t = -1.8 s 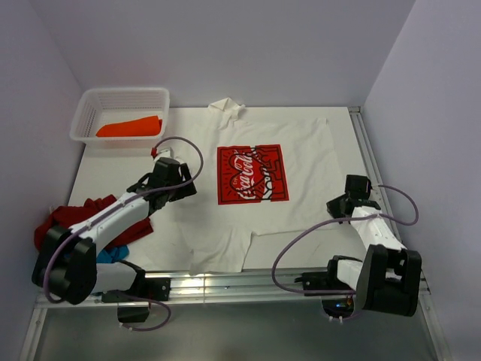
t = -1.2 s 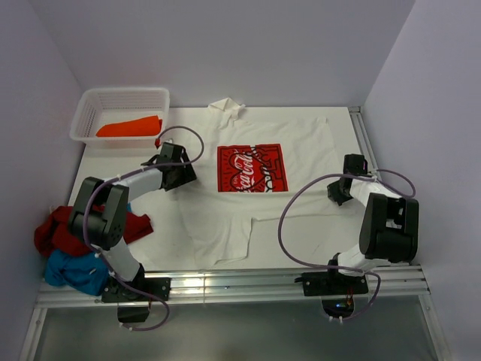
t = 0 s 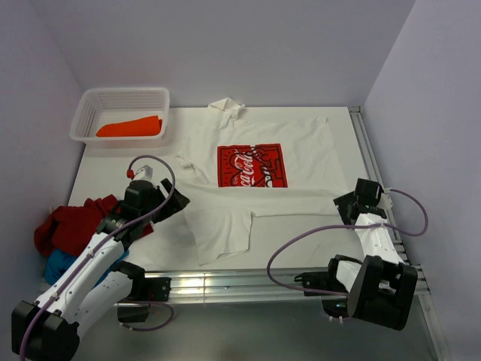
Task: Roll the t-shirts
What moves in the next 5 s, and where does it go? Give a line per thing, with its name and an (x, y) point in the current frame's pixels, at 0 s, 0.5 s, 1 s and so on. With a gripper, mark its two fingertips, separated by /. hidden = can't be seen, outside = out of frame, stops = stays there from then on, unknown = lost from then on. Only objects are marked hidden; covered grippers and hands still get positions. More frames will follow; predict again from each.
robot's left gripper: (171, 209)/(187, 199) (172, 210)/(188, 200) (174, 214)/(189, 204) (184, 227)/(197, 220) (193, 251)/(207, 245) (196, 260)/(207, 255) (203, 259)/(203, 259) (212, 260)/(212, 260) (205, 255)/(205, 255) (200, 243)/(200, 243) (201, 230)/(201, 230)
robot's right gripper: (337, 204)/(344, 218) (347, 204)/(350, 214) (348, 211)/(348, 211) (348, 211)/(348, 211) (347, 209)/(347, 209) (346, 209)/(346, 209) (346, 209)/(346, 209) (344, 216)/(344, 216) (350, 218)/(350, 218) (350, 221)/(350, 221) (351, 213)/(351, 213)

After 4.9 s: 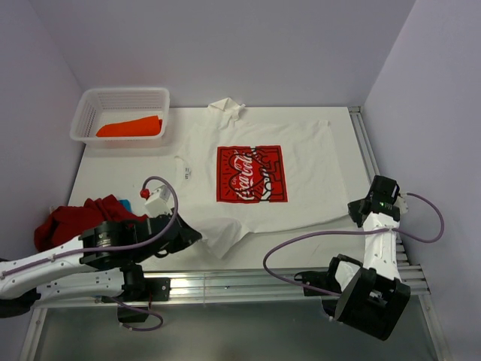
white t-shirt with red print: (254, 180) (255, 176) (255, 171) (256, 168) (256, 165) (256, 162) stops
robot's left gripper: (200, 234)/(200, 234) (197, 211)/(197, 211) (192, 195)/(192, 195) (190, 185)/(190, 185) (187, 171)/(187, 171) (188, 160)/(188, 160) (188, 154)/(188, 154) (192, 144)/(192, 144) (196, 142)/(196, 142) (196, 139)/(204, 136) (183, 147)/(198, 140)
robot's right gripper: (351, 213)/(351, 213) (350, 213)/(350, 213) (350, 204)/(350, 204) (351, 195)/(351, 195) (349, 189)/(349, 189) (346, 185)/(346, 185) (345, 178)/(345, 178) (342, 176)/(342, 176) (342, 175)/(342, 175) (343, 164)/(347, 175) (307, 144)/(315, 151)

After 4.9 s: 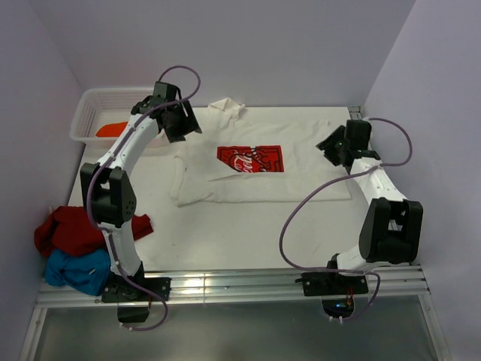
robot's left gripper: (186, 140)/(201, 132) (171, 184)/(183, 176) (170, 207)/(183, 197) (171, 206)/(184, 195) (176, 199)/(179, 196) (176, 200)/(176, 200) stops
robot's right gripper: (317, 146)/(324, 154) (257, 152)/(265, 155) (232, 164)/(239, 170) (215, 167)/(222, 174) (214, 172)/(220, 178) (213, 175)/(219, 181) (210, 176)/(215, 181) (209, 179)/(215, 184) (211, 184)/(213, 186) (213, 182)/(213, 182) (217, 169)/(217, 169)

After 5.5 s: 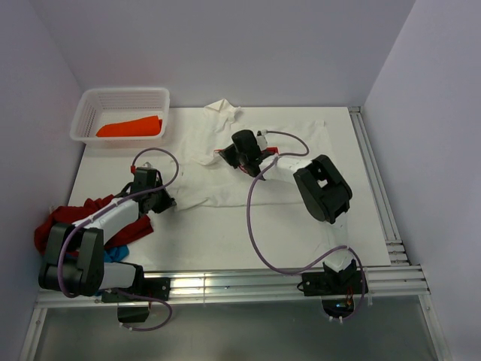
robot's left gripper: (174, 203)/(174, 202) (174, 202)/(174, 202) (174, 205)/(174, 205) (174, 205)/(174, 205) (173, 206)/(173, 206) (173, 206)/(173, 206) (173, 206)/(173, 206) (173, 206)/(173, 206) (173, 210)/(173, 210) (172, 211)/(173, 211) (169, 214)/(178, 206)
robot's right gripper: (221, 152)/(221, 152) (231, 154)/(231, 154) (233, 149)/(234, 153) (227, 147)/(229, 148) (213, 160)/(213, 160) (210, 166)/(210, 166) (208, 167)/(208, 167) (209, 161)/(209, 161) (211, 153)/(211, 153) (227, 153)/(237, 161) (279, 186)/(289, 194)

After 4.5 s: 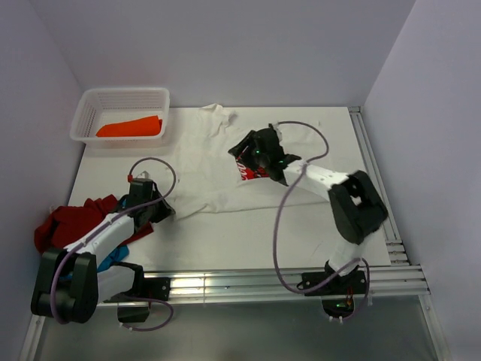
white t-shirt with red print: (250, 165) (250, 165) (250, 165) (250, 165) (251, 169) (253, 177) (255, 184) stops
robot's left gripper: (172, 212)/(174, 210) (168, 213)/(178, 206) (170, 219)/(184, 209) (172, 217)/(184, 208) (177, 212)/(177, 211) (176, 216)/(176, 216) (177, 225)/(177, 225) (175, 234)/(183, 226) (166, 221)/(185, 206) (178, 156)/(199, 147) (179, 129)/(198, 122)
robot's right gripper: (231, 151)/(240, 159) (281, 187)/(292, 196) (317, 199)/(326, 213) (323, 193)/(327, 206) (325, 198)/(325, 198) (329, 215)/(329, 215) (335, 223)/(335, 223) (331, 225)/(336, 241) (329, 205)/(337, 220) (321, 167)/(333, 179) (319, 162)/(331, 172)

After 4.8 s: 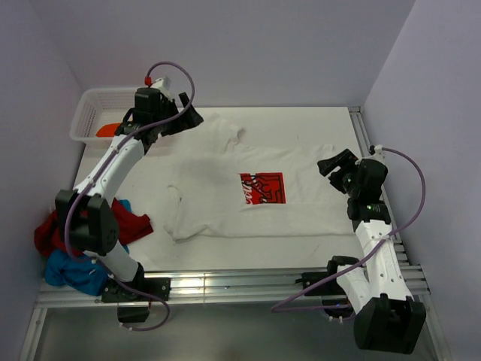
robot's left gripper: (181, 126)/(202, 119) (192, 123)/(208, 116) (198, 121)/(211, 117) (206, 114)/(216, 110) (210, 115)/(216, 111) (215, 116)/(216, 115) (215, 120)/(215, 120) (211, 116)/(211, 116) (211, 116)/(211, 116) (211, 113)/(211, 113) (209, 107)/(209, 107)
robot's right gripper: (320, 162)/(332, 173) (317, 166)/(327, 175) (315, 166)/(324, 175) (312, 167)/(321, 176) (310, 168)/(319, 176) (309, 168)/(318, 177) (316, 161)/(323, 169) (325, 138)/(330, 148) (326, 142)/(329, 152) (330, 145)/(332, 151) (330, 148)/(330, 148)

